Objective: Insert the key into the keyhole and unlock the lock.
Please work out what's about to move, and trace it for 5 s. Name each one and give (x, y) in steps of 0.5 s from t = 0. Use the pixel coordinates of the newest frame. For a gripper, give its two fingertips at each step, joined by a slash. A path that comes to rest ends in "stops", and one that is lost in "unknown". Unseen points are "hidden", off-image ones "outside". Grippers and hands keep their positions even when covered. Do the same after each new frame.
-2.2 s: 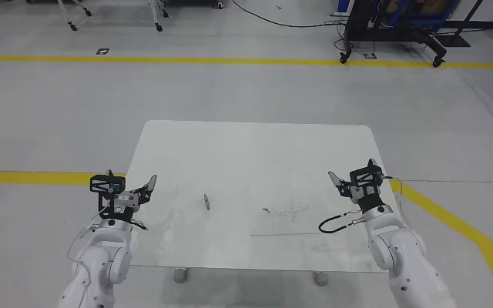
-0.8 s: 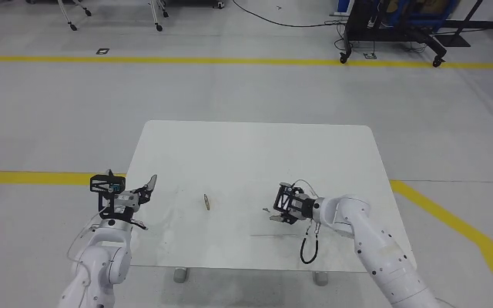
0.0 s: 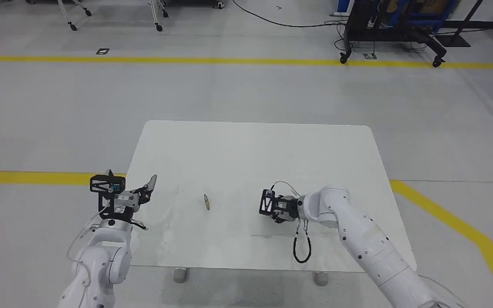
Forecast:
small silver key: hidden hidden hidden hidden hidden hidden hidden (268, 191) (268, 186) (264, 179) (251, 173)
clear plastic sheet: (288, 205) (288, 202) (287, 197) (285, 194) (285, 193) (288, 196) (291, 200) (294, 203) stops
robot's left gripper: (110, 172)/(160, 177) (110, 172)/(160, 177) (152, 169)/(194, 189) (207, 175)/(237, 208) (223, 173)/(253, 204) (231, 172)/(260, 200) (212, 157)/(247, 180) (208, 156)/(243, 176) (211, 156)/(238, 176) (217, 157)/(224, 182) (233, 161)/(230, 177)
robot's right gripper: (263, 213)/(264, 207) (262, 207)/(262, 207) (261, 201)/(261, 201) (262, 195)/(262, 195) (262, 196)/(262, 196) (264, 194)/(265, 193) (267, 192)/(267, 191) (266, 190)/(266, 190) (270, 185)/(270, 185) (267, 175)/(267, 175) (253, 167)/(253, 167)

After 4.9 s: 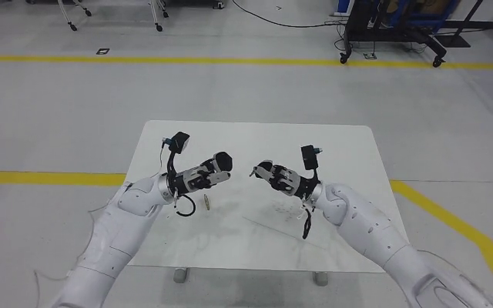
small silver key: (253, 173) (245, 172) (246, 172) (246, 172) (245, 172) (246, 180) (247, 183) (255, 172) (267, 159) stops
robot's left gripper: (230, 158)/(225, 177) (240, 169)/(240, 176) (246, 172)/(246, 177) (244, 172)/(244, 172) (242, 171)/(242, 171) (240, 176)/(240, 176) (246, 181)/(246, 182) (241, 172)/(242, 177) (205, 173)/(230, 184) (192, 192)/(227, 195) (197, 196)/(225, 197)
robot's right gripper: (255, 168)/(255, 168) (247, 167)/(247, 167) (248, 168)/(248, 168) (248, 169)/(248, 169) (247, 173)/(247, 172) (252, 187)/(253, 171) (249, 184)/(250, 179) (252, 175)/(252, 174) (270, 159)/(270, 159) stops

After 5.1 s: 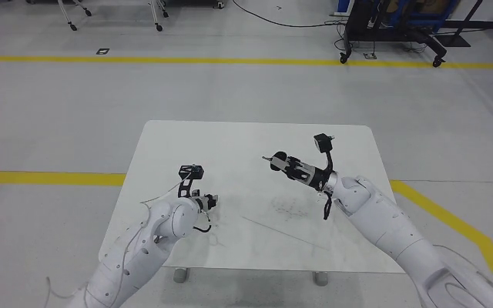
small silver key: (267, 159) (267, 159) (267, 159) (267, 159) (267, 159) (267, 159) (267, 159) (266, 158) (255, 152) (246, 154) (243, 165)
brass padlock: hidden hidden hidden hidden hidden (212, 194) (224, 180) (233, 177) (237, 178) (235, 178) (229, 182)
robot's left gripper: (200, 197)/(221, 197) (209, 199)/(210, 199) (209, 196)/(210, 196) (197, 196)/(225, 198) (211, 195)/(211, 195) (210, 193)/(211, 193) (225, 180)/(225, 180) (230, 177)/(230, 177) (234, 175)/(234, 175) (234, 173)/(233, 173) (233, 170)/(233, 171)
robot's right gripper: (270, 159)/(270, 159) (270, 159)/(270, 159) (270, 159)/(270, 159) (270, 159)/(270, 159) (270, 159)/(270, 159) (270, 159)/(270, 159) (270, 159)/(270, 159) (270, 159)/(270, 159) (257, 146)/(257, 146) (242, 160)/(242, 160) (245, 164)/(245, 164)

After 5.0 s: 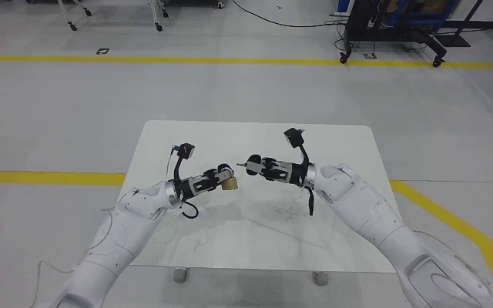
small silver key: (243, 165) (246, 161) (250, 158) (254, 157) (249, 168) (244, 169) (242, 165) (241, 164) stops
brass padlock: (229, 182) (229, 172) (230, 162) (233, 165) (233, 164) (234, 160) (233, 157) stops
robot's left gripper: (233, 170)/(233, 171) (236, 162)/(236, 161) (234, 154)/(234, 153) (238, 163)/(238, 162) (237, 160)/(237, 159) (236, 151)/(236, 151) (236, 151)/(236, 151) (231, 147)/(231, 147) (232, 148)/(232, 148) stops
robot's right gripper: (245, 164)/(245, 164) (247, 159)/(247, 159) (252, 157)/(252, 157) (255, 160)/(255, 160) (253, 167)/(253, 167) (244, 170)/(244, 170) (247, 163)/(247, 163) (243, 166)/(243, 166) (241, 164)/(241, 164) (237, 166)/(237, 166) (241, 162)/(241, 162)

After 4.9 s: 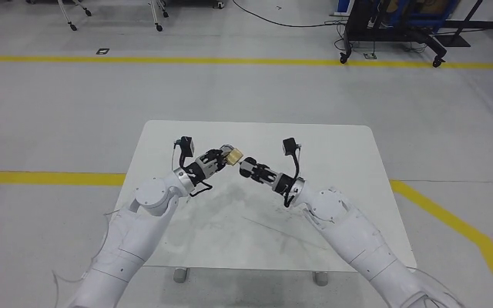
small silver key: (239, 162) (239, 162) (238, 162) (237, 163) (238, 164) (236, 165) (231, 165) (237, 169) (243, 170) (245, 170) (248, 169)
robot's right gripper: (240, 163)/(240, 163) (239, 160)/(241, 161) (240, 163)/(242, 166) (239, 162)/(238, 164) (241, 163)/(240, 164) (240, 165)/(240, 165) (257, 159)/(243, 169) (251, 169)/(245, 186) (241, 172)/(241, 178) (243, 174)/(243, 180) (245, 169)/(245, 169)

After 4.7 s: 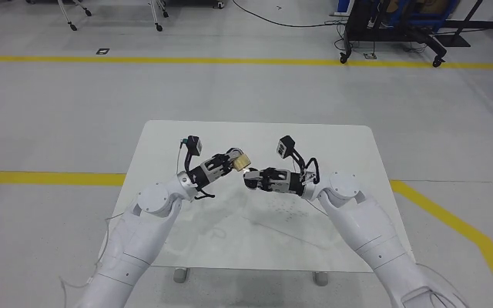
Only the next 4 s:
small silver key: (246, 170) (249, 169) (253, 168) (253, 168) (241, 181) (257, 200) (273, 211) (269, 213) (268, 213)
brass padlock: (240, 161) (242, 161) (244, 162) (244, 163) (241, 172) (256, 191) (268, 203) stops
robot's left gripper: (242, 151)/(242, 151) (242, 152)/(242, 151) (247, 156)/(247, 155) (242, 153)/(242, 153) (236, 148)/(236, 148) (265, 185)/(265, 185) (269, 195)/(269, 195) (256, 197)/(285, 200) (251, 197)/(277, 192)
robot's right gripper: (243, 175)/(243, 175) (246, 168)/(246, 169) (251, 165)/(251, 166) (252, 168)/(251, 168) (265, 159)/(254, 178) (326, 145)/(294, 170) (326, 145)/(294, 170) (326, 145)/(294, 170) (337, 140)/(300, 164)

